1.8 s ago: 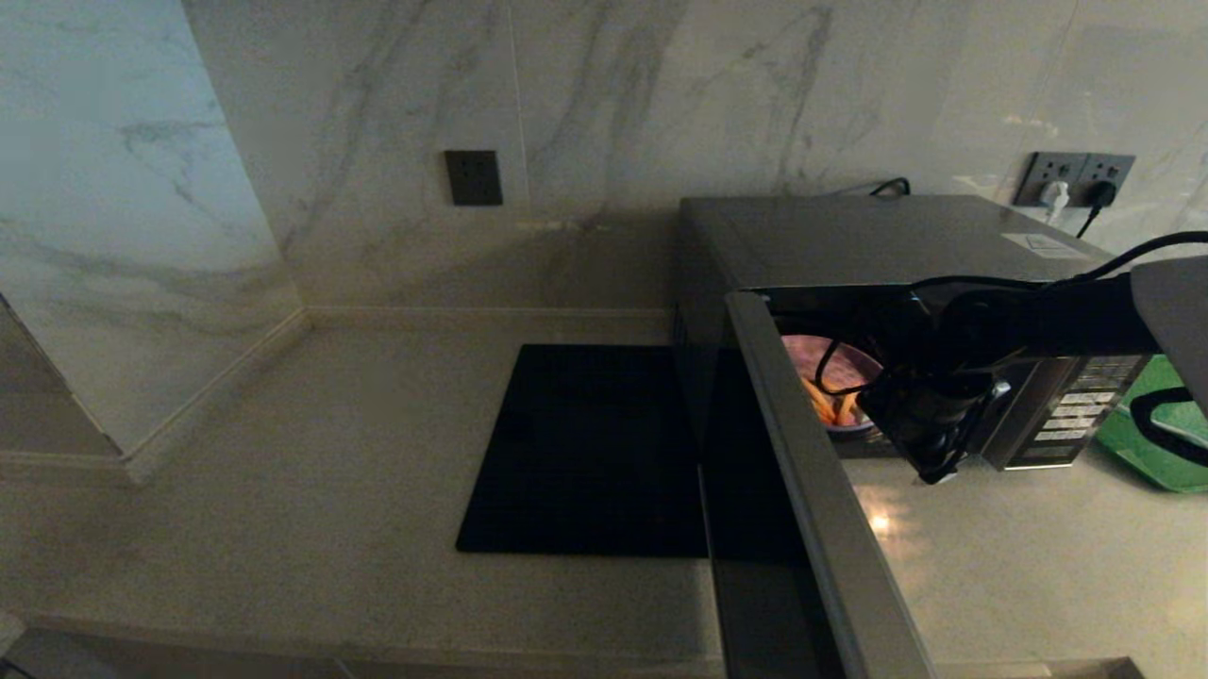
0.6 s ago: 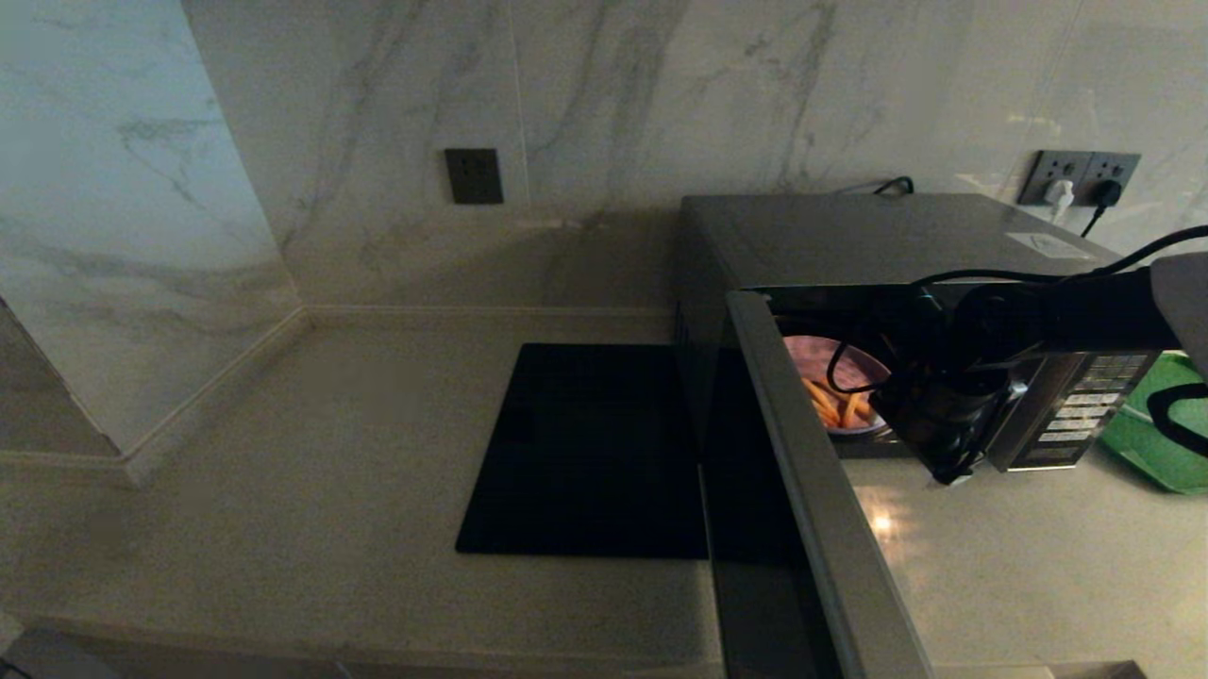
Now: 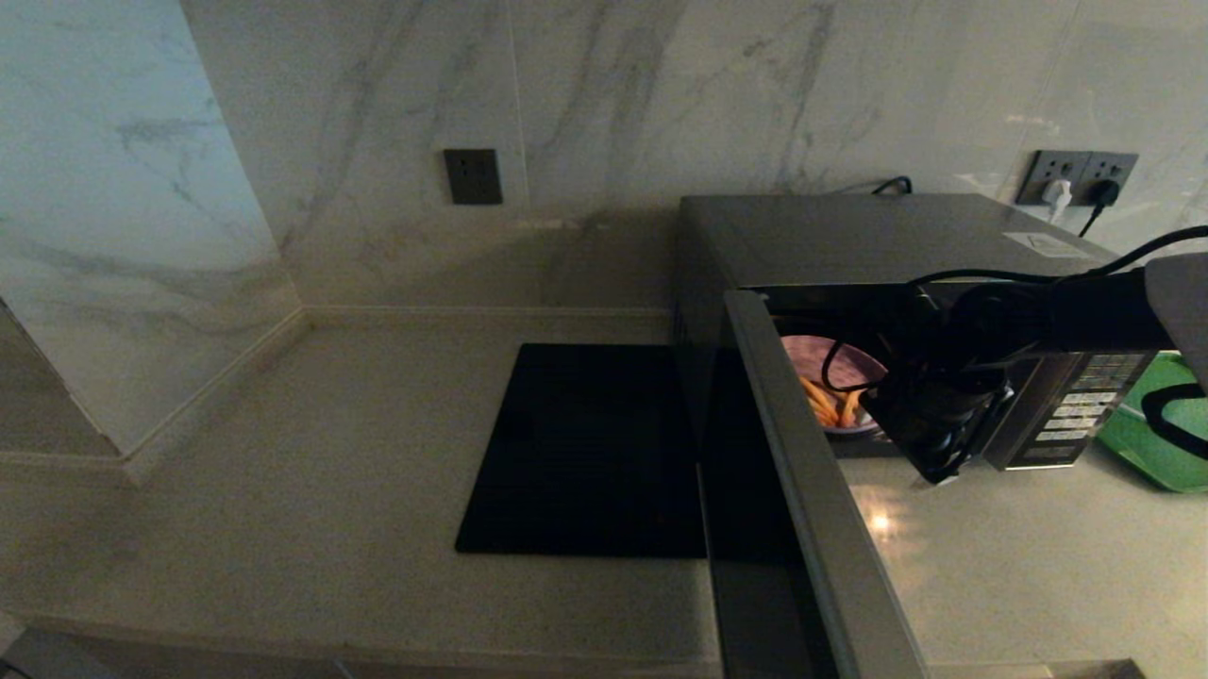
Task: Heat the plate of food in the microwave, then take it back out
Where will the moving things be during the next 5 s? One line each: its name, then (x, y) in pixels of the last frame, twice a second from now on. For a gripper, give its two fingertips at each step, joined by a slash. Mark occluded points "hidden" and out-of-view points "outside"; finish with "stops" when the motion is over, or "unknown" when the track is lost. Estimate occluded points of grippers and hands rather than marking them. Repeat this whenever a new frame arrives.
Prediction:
purple plate of fries: (830, 383) (831, 383) (837, 390) (842, 400) (849, 400) (862, 400) (892, 409) (959, 445) (1048, 478) (1136, 511) (1187, 538)
robot's right gripper: (838, 416)/(892, 475) (840, 420)/(885, 470) (863, 442)/(865, 443) (873, 438)/(874, 440) (886, 433)/(888, 434) (902, 437)/(904, 438) (942, 448)/(944, 450) (1026, 502)/(1028, 504) (1172, 544)/(1175, 547) outside outside

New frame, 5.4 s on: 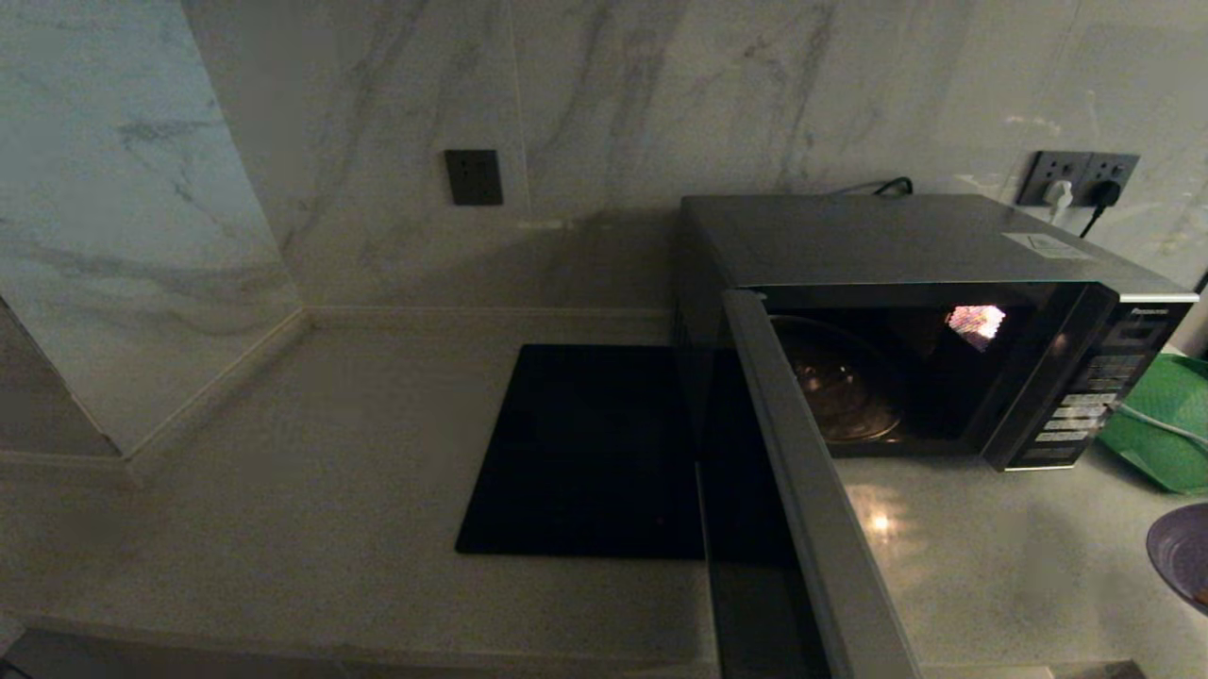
purple plate of fries: (1183, 555) (1179, 566) (1175, 573) (1175, 579) stops

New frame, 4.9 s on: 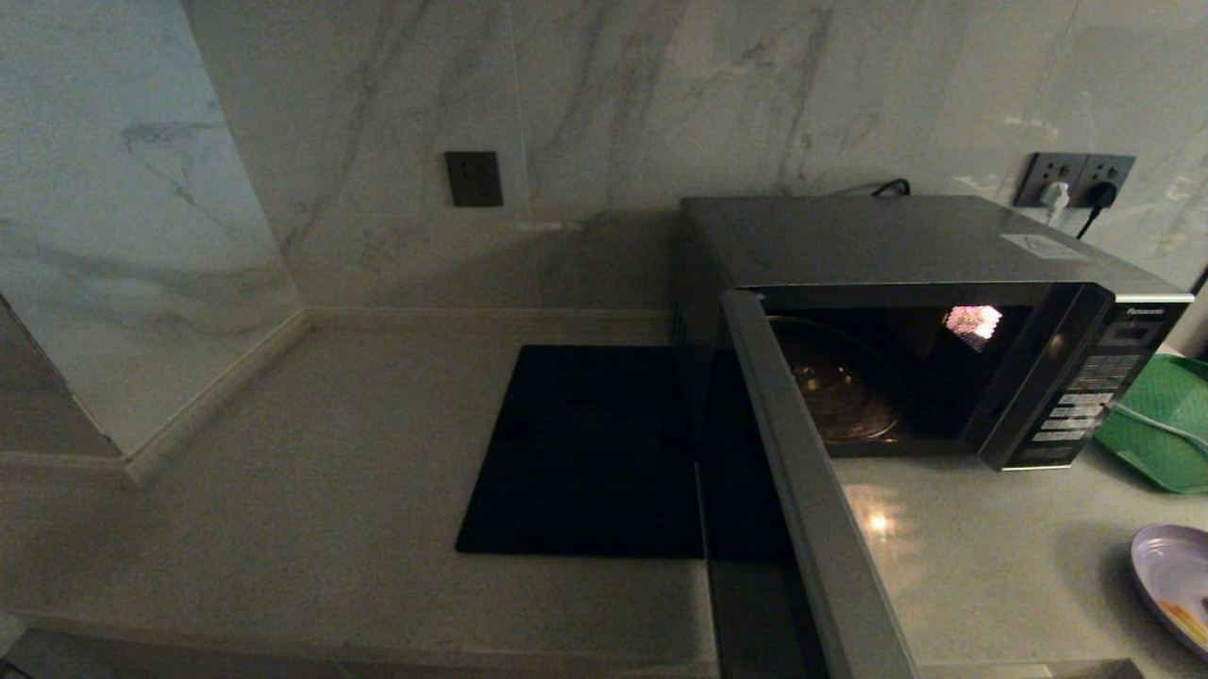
black and silver microwave door: (793, 524) (793, 524) (793, 524) (799, 525) (849, 527) (909, 527) (944, 515) (953, 480) (944, 438) (930, 410) (917, 397)
robot's right gripper: outside (927, 382)/(928, 383) (719, 406)/(722, 406) (729, 465)/(733, 465) (769, 482)/(773, 482) (822, 447)/(826, 447) (877, 432)/(881, 432) (960, 407)/(964, 408) (1004, 382)/(1007, 384) (994, 364)/(997, 365) (989, 345)/(992, 346)

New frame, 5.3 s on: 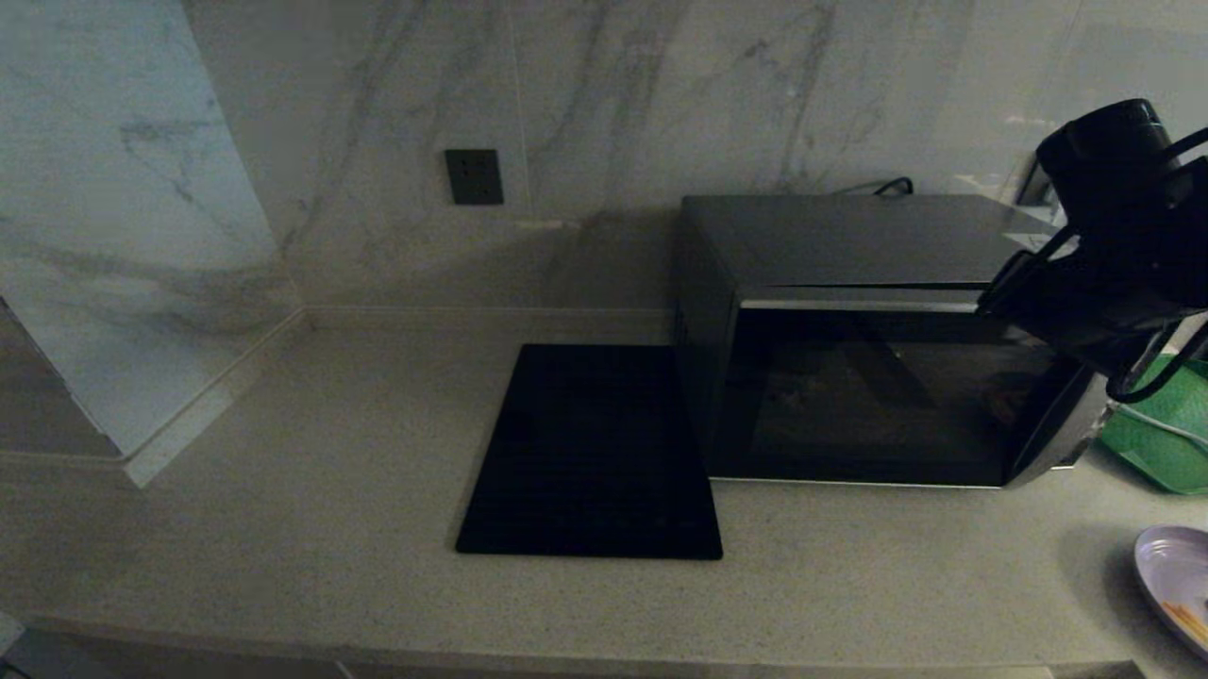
robot's right gripper: (981, 333)/(983, 335) (969, 322)/(972, 323) (962, 323)/(965, 324) (953, 314)/(956, 315) (973, 305)/(975, 306) (1113, 323)/(1117, 325) outside outside stops

